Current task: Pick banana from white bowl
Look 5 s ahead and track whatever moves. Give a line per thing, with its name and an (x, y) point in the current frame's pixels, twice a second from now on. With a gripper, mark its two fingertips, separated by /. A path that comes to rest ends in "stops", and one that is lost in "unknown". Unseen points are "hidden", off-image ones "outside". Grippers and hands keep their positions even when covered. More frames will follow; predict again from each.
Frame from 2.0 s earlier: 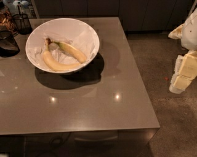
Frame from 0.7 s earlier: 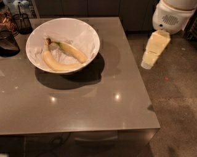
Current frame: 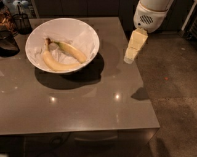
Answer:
robot gripper with beige fingers: (128, 61)/(138, 32) (114, 61)/(124, 33) (99, 63)/(106, 35) (88, 65)/(94, 36) (81, 62)/(88, 35) (72, 58)/(83, 34) (67, 53)/(80, 33) (68, 51)/(80, 35) (67, 52)/(79, 37) (65, 52)/(77, 39) (64, 53)/(76, 41)

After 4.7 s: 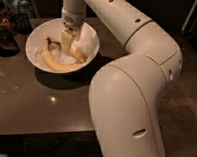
robot gripper with beige fingers: (65, 52)/(77, 40) (64, 54)/(76, 42) (64, 56)/(75, 44) (63, 57)/(74, 46) (64, 58)/(75, 47) (66, 57)/(74, 48) (69, 56)/(75, 50) (70, 57)/(76, 51) (70, 56)/(76, 50) (71, 54)/(76, 48) (71, 50)/(76, 44)

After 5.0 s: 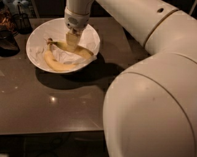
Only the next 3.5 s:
yellow banana with green stem: (73, 49) (70, 49) (68, 50) (66, 52) (66, 55) (66, 58) (67, 59) (71, 61)
robot gripper with beige fingers: (71, 50)/(76, 44) (68, 51)/(73, 45) (65, 52)/(70, 46) (63, 53)/(68, 46) (64, 55)/(70, 47) (65, 57)/(71, 49) (67, 58)/(73, 50) (70, 59)/(77, 51)

